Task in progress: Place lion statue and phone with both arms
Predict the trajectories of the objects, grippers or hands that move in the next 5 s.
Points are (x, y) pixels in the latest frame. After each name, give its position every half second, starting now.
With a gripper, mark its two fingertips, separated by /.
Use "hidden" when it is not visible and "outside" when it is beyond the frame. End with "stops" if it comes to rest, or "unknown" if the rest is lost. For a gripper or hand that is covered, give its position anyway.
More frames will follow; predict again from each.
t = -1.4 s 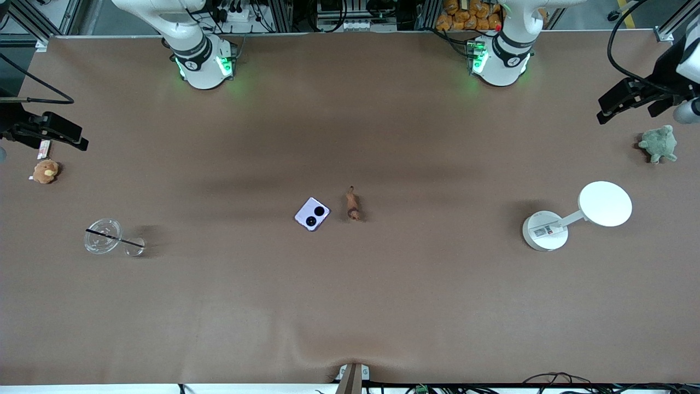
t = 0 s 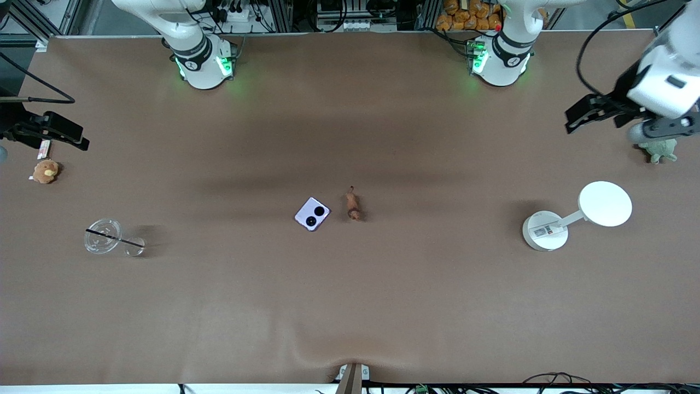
brown lion statue: (352, 205) (352, 205) (352, 205) (352, 205) hidden hidden hidden hidden (493, 229) hidden hidden
robot's left gripper: (569, 132)/(613, 125) (492, 172)/(531, 163) (399, 193)/(431, 181) (351, 207)/(380, 196) (341, 214)/(365, 206) (348, 215)/(360, 212) (357, 224)/(369, 222) (409, 239)/(422, 238) (470, 243)/(484, 243) (495, 246)/(508, 247) (508, 242)/(520, 243)
robot's right gripper: (43, 145)/(87, 146) (43, 145)/(87, 146) (44, 145)/(87, 146) (44, 145)/(88, 146) (44, 145)/(88, 146) (46, 146)/(89, 147) (81, 170)/(123, 168) (149, 202)/(185, 196) (225, 228)/(258, 222) (274, 212)/(304, 220) (292, 208)/(317, 224)

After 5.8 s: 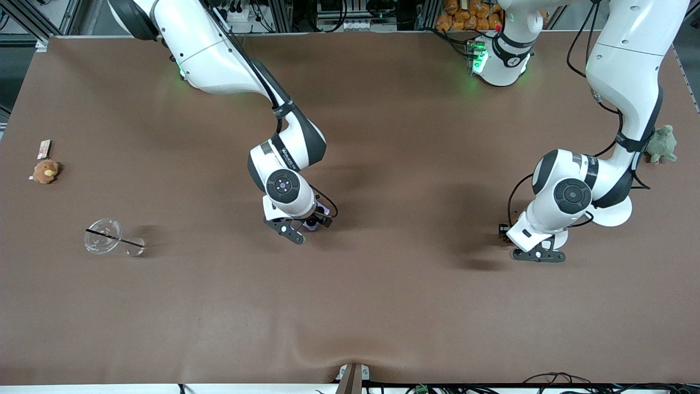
lavender flip phone: (312, 213) (311, 214) (311, 215) (310, 216) (245, 236) (184, 241) (161, 239) (165, 242) stops
robot's left gripper: (505, 240)/(523, 241) (504, 242)/(536, 244) (513, 231)/(549, 231) (542, 206)/(584, 203) (560, 195)/(605, 190) (568, 180)/(615, 175) (576, 164)/(623, 159) (580, 149)/(626, 146) (585, 144)/(632, 142) stops
robot's right gripper: (299, 206)/(323, 220) (299, 208)/(322, 222) (301, 207)/(324, 221) (301, 210)/(321, 221) (233, 234)/(258, 241) (167, 238)/(192, 239) (153, 235)/(177, 236) (149, 240)/(178, 241) (140, 256)/(171, 256) (102, 249)/(139, 249) (48, 178)/(92, 178)

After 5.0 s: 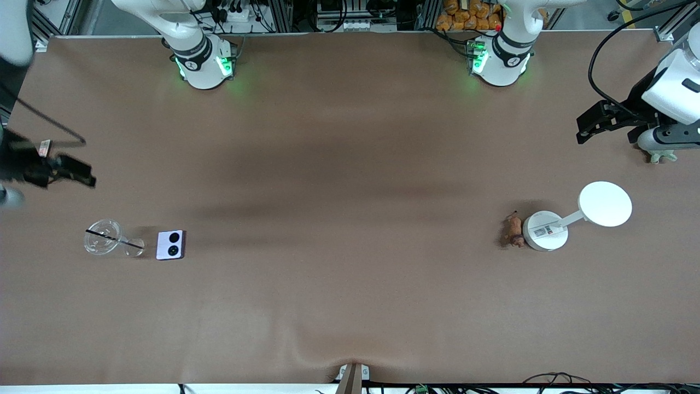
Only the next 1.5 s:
robot's right gripper: (50, 183)/(93, 182) (38, 130)/(82, 132) stops

